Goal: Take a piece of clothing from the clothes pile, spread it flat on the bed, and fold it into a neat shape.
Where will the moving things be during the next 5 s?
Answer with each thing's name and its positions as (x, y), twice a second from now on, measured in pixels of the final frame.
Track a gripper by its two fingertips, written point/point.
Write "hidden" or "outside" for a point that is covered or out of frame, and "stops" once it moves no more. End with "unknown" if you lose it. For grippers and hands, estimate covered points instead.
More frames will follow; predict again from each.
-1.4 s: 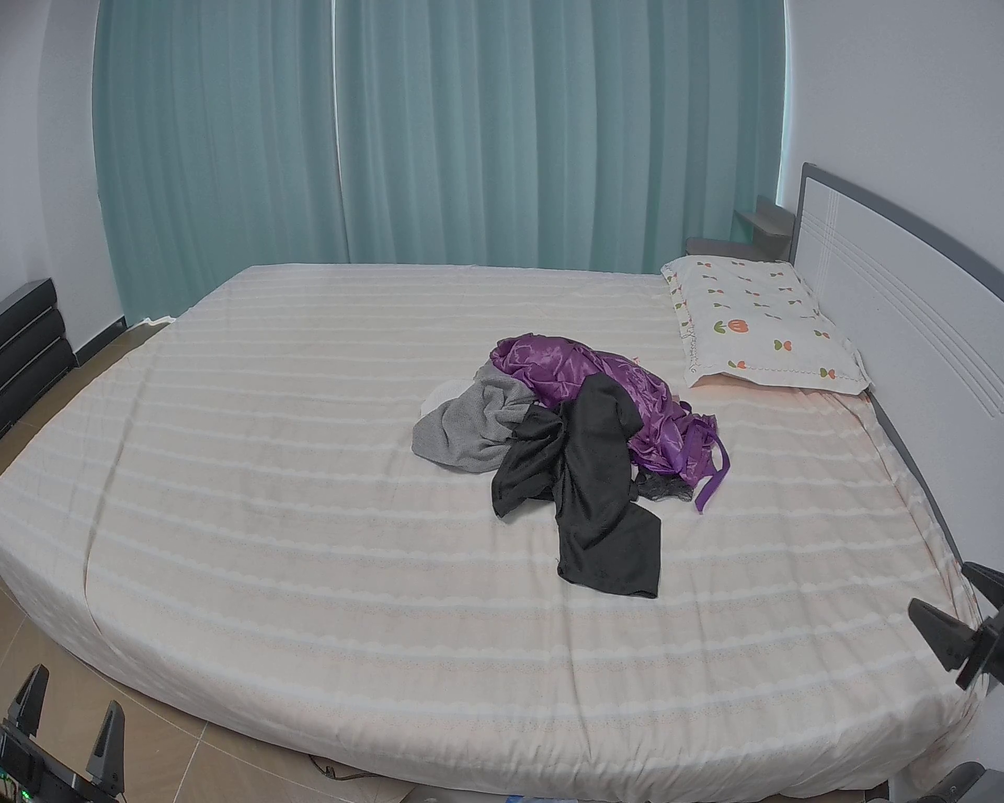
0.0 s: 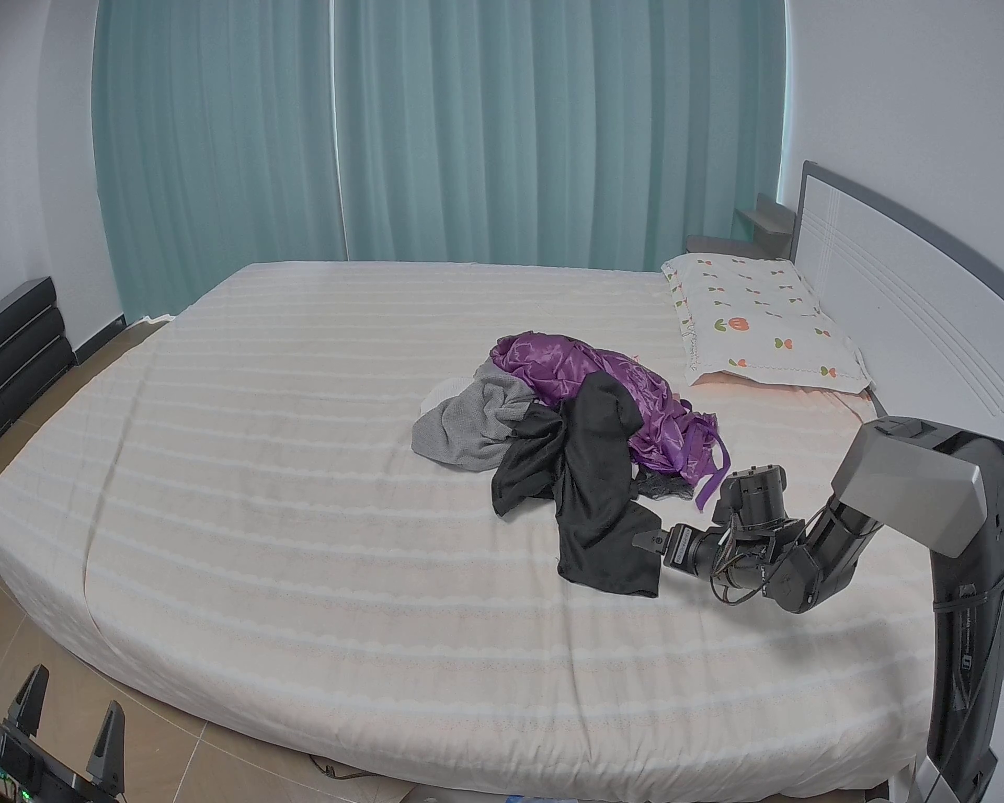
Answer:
black T-shirt: (588, 480) (588, 480) (588, 480) (588, 480) (591, 478) (594, 474) (600, 481) (615, 503) (624, 499) (629, 493) (631, 491)
robot's left gripper: (45, 667)/(114, 703) (45, 667)/(115, 703) (45, 667)/(114, 703) (45, 667)/(114, 703) (45, 667)/(114, 703) (45, 667)/(114, 703) (45, 667)/(115, 703) (48, 665)/(123, 710) (31, 594)/(92, 644) (173, 607)/(245, 653) (300, 599)/(375, 633)
robot's right gripper: (639, 540)/(691, 561) (615, 561)/(667, 582) (605, 564)/(656, 584) (627, 576)/(634, 579) (642, 580)/(645, 581) (650, 565)/(654, 567) (672, 524)/(675, 525) (699, 460)/(701, 461) (704, 431)/(706, 432) (700, 408)/(702, 409) (708, 386)/(710, 388)

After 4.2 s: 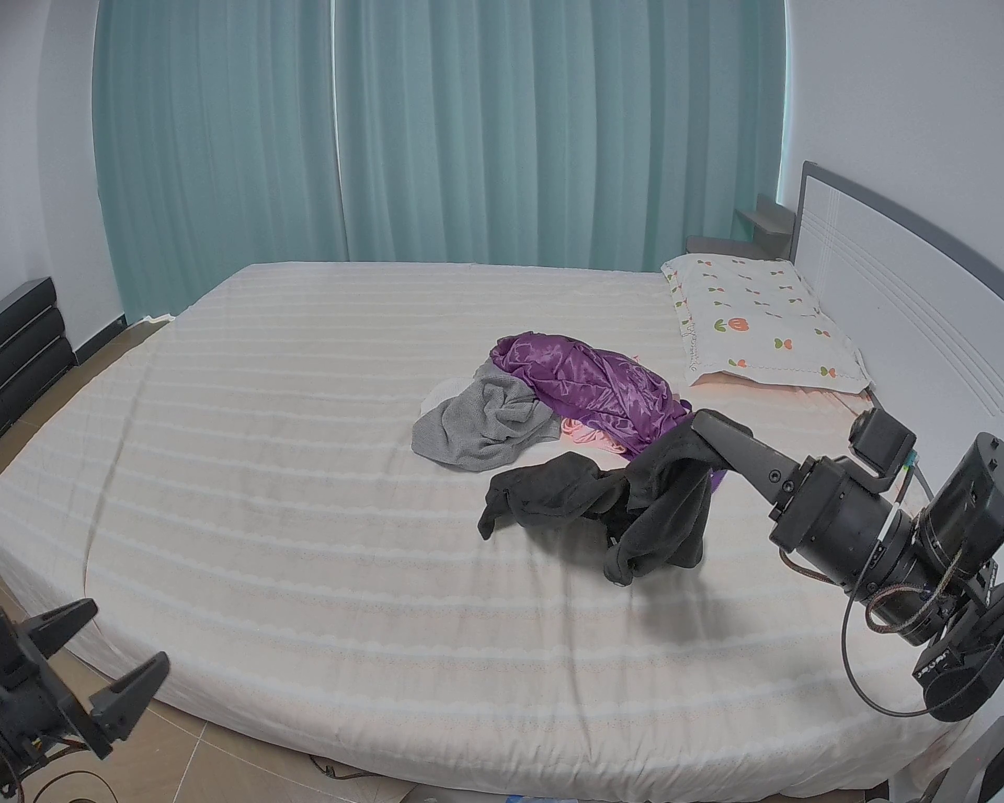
black T-shirt: (627, 497) (631, 491) (631, 491) (637, 494) (642, 496) (640, 502) (611, 511) (582, 520) (562, 540) (546, 568) (540, 544)
robot's left gripper: (91, 603)/(159, 655) (225, 600)/(297, 641) (346, 593)/(421, 622) (419, 559)/(490, 578) (454, 531)/(517, 545) (475, 539)/(479, 540) (418, 474)/(422, 474) (331, 378)/(335, 376) (341, 490)/(345, 488) (338, 527)/(342, 525) (326, 526)/(329, 523)
robot's right gripper: (701, 422)/(703, 423) (700, 401)/(702, 402) (722, 372)/(723, 373) (744, 358)/(745, 360) (749, 356)/(750, 358) (749, 361)/(750, 363) (754, 335)/(756, 337) (759, 289)/(762, 292) (712, 436)/(715, 439) (716, 467)/(719, 469) (722, 465)/(725, 467)

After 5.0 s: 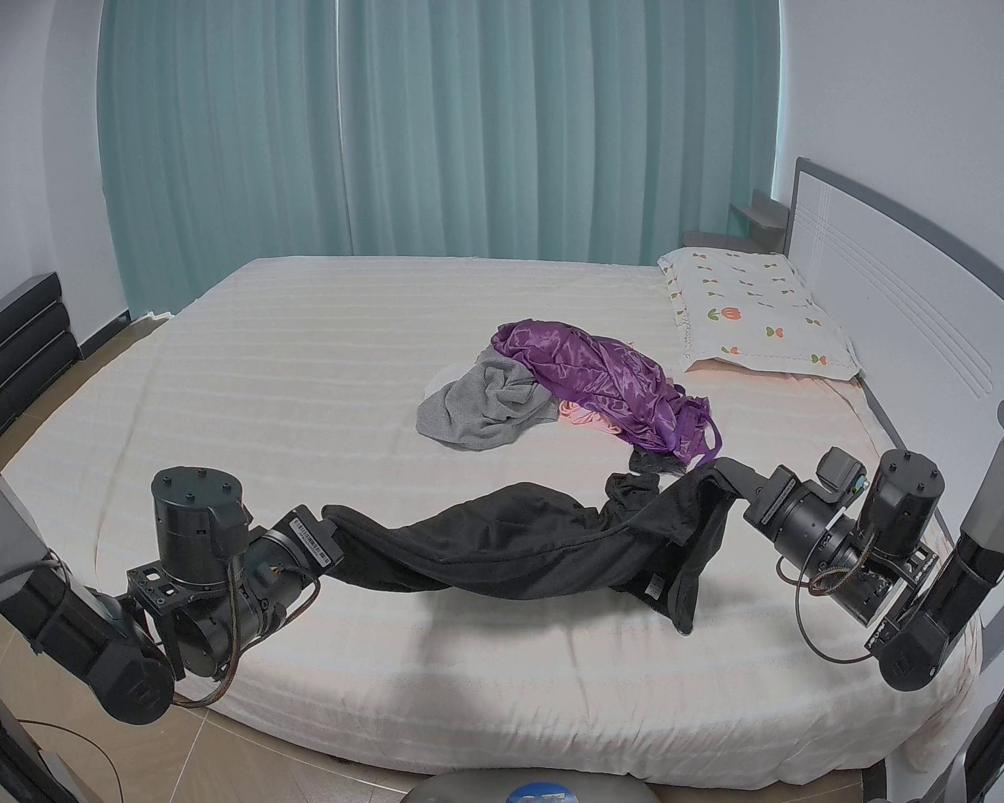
black T-shirt: (540, 544) (540, 540) (555, 543) (562, 550) (569, 556) (574, 557) (571, 560) (569, 563) (569, 565) (570, 565) (566, 543)
robot's left gripper: (326, 526)/(329, 523) (321, 513)/(324, 510) (317, 503)/(320, 500) (316, 502)/(319, 499) (314, 500)/(317, 497) (313, 499)/(316, 496) (304, 490)/(307, 486) (299, 485)/(302, 482) stops
robot's right gripper: (722, 465)/(725, 467) (725, 463)/(727, 465) (735, 454)/(738, 456) (741, 451)/(744, 454) (740, 451)/(743, 454) (740, 451)/(743, 453) (743, 446)/(745, 449) (744, 443)/(746, 446) (743, 445)/(746, 447) (746, 443)/(748, 446) (764, 444)/(766, 447)

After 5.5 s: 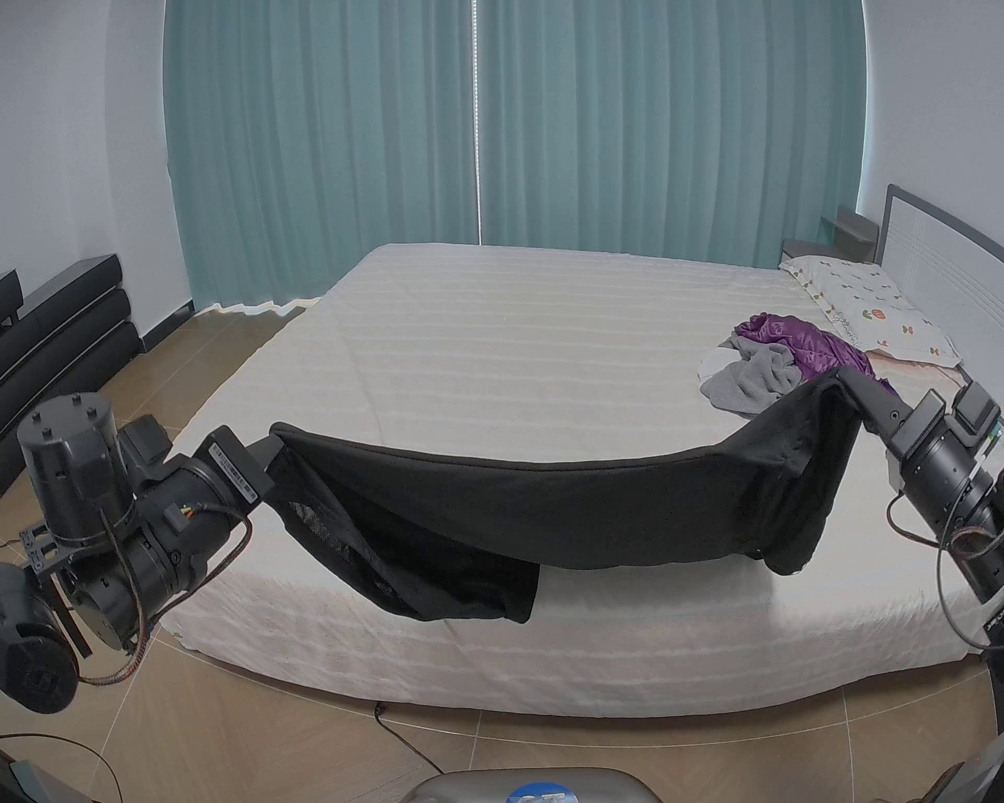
black T-shirt: (559, 508) (562, 452) (562, 496) (562, 540) (561, 564) (560, 582) (559, 601) (559, 601) (558, 589) (556, 568) (555, 552)
robot's left gripper: (272, 444)/(275, 441) (293, 325)/(297, 321) (349, 334)/(353, 331) (381, 387)/(384, 385) (406, 419)/(414, 413) (373, 466)/(422, 424) (332, 537)/(381, 488) (325, 600)/(368, 543) (335, 613)/(375, 557) (337, 618)/(378, 563) (332, 635)/(383, 590)
robot's right gripper: (844, 374)/(845, 377) (867, 251)/(869, 256) (789, 273)/(792, 276) (752, 323)/(754, 326) (736, 386)/(740, 389) (726, 408)/(765, 444) (749, 442)/(783, 487) (754, 527)/(784, 574) (758, 558)/(790, 601) stops

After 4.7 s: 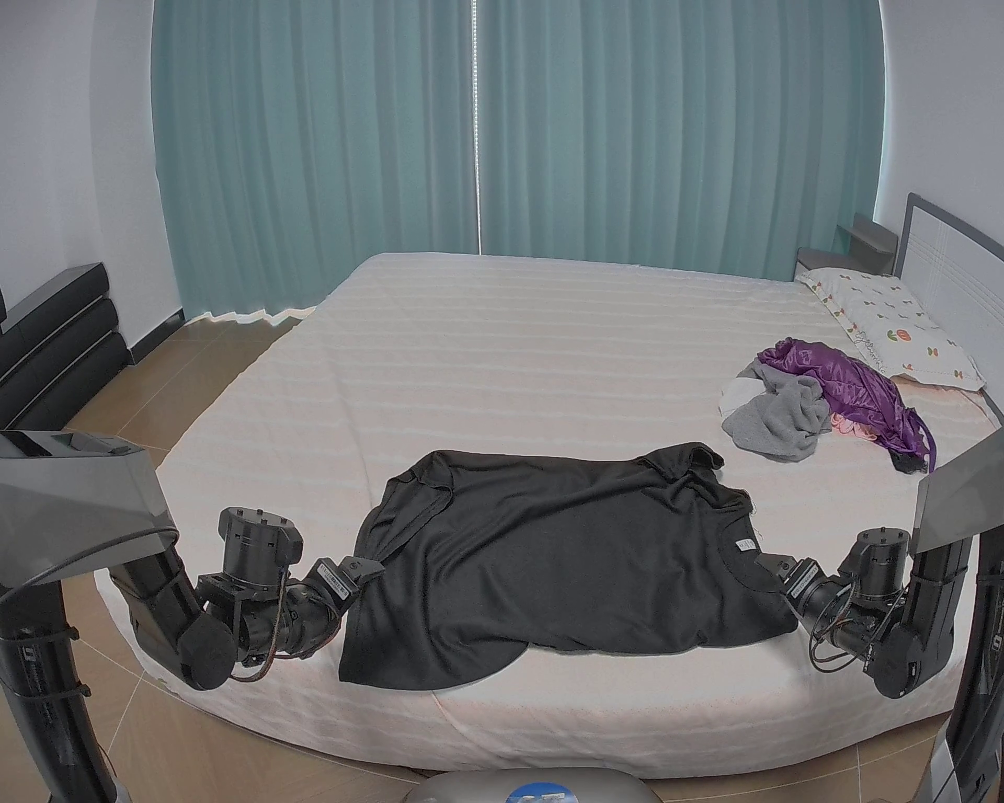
black T-shirt: (555, 558) (555, 552) (555, 552) (555, 552) (557, 551) (559, 549) (556, 545) (549, 535) (542, 525) stops
robot's left gripper: (336, 621)/(378, 567) (328, 656)/(388, 624) (327, 659)/(393, 641) (355, 651)/(367, 648) (340, 625)/(343, 623) (331, 616)/(334, 614) (331, 613)/(334, 611) (325, 596)/(328, 594) stops
robot's right gripper: (761, 561)/(793, 604) (760, 561)/(792, 604) (761, 561)/(792, 605) (759, 561)/(791, 604) (751, 588)/(794, 619) (756, 603)/(798, 631) (767, 590)/(769, 592) (759, 530)/(762, 532) (741, 457)/(743, 460) (704, 438)/(744, 474) (706, 505)/(748, 540)

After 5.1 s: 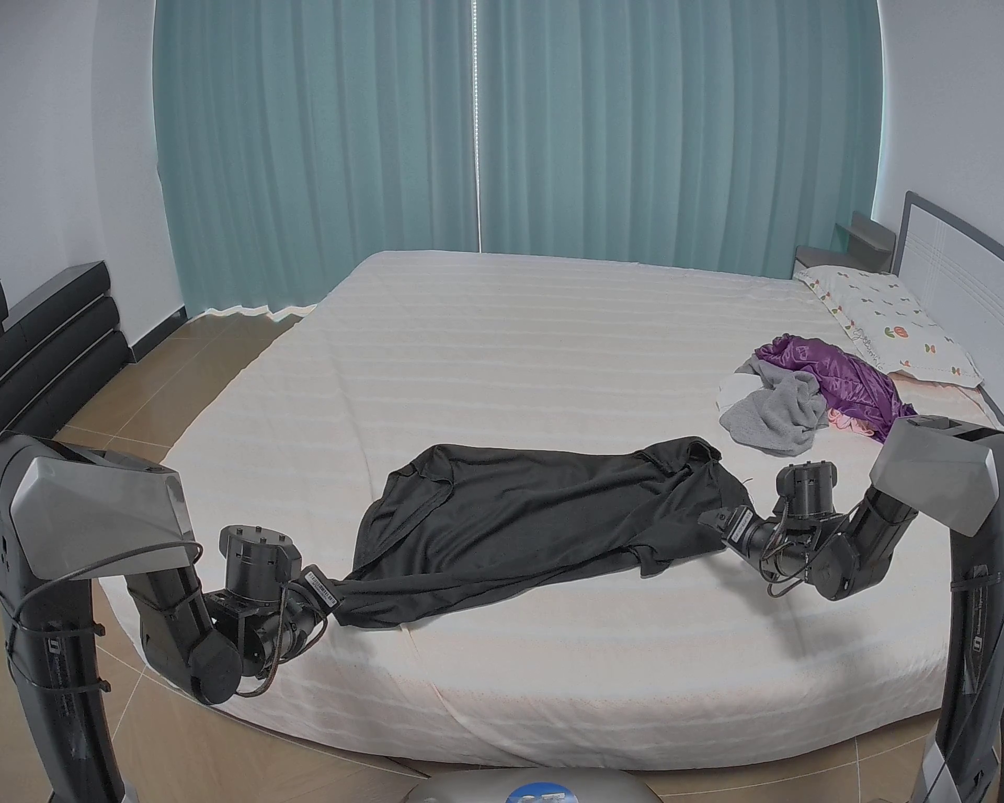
black T-shirt: (540, 522) (540, 522) (542, 526) (548, 536) (555, 546) (560, 553) (562, 556) (565, 560) (565, 559) (561, 554) (556, 549)
robot's right gripper: (703, 520)/(745, 555) (682, 533)/(724, 569) (684, 513)/(715, 542) (715, 536)/(717, 538) (739, 549)/(742, 551) (760, 596)/(773, 604) (755, 602)/(801, 633) (776, 581)/(807, 606) (782, 545)/(784, 547) (768, 476)/(770, 479) (747, 471)/(785, 505)

